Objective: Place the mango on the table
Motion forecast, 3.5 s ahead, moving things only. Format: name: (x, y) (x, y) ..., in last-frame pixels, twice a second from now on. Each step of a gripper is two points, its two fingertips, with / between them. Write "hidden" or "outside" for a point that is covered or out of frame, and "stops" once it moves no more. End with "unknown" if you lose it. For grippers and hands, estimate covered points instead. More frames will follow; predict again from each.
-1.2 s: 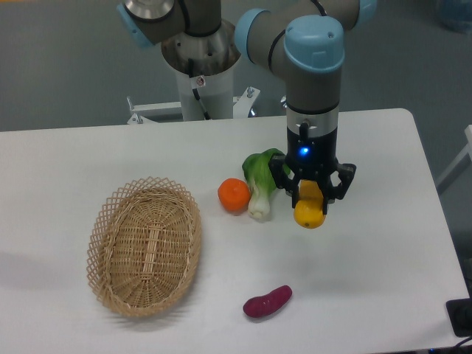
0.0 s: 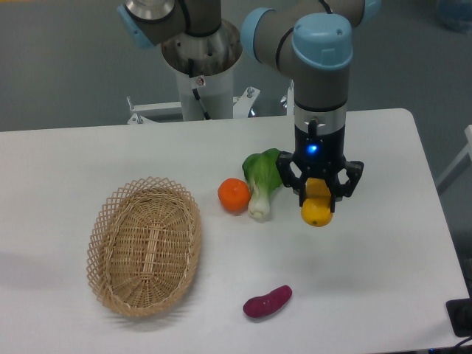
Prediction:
yellow mango: (317, 202) (317, 214) (317, 227) (310, 233) (298, 235) stops
gripper: (329, 208)/(305, 204) (330, 219)/(307, 213) (329, 238)/(309, 232) (322, 239)/(303, 233) (308, 241)/(290, 234) (309, 244)/(282, 234) (324, 244)/(285, 231) (347, 226)/(304, 210)

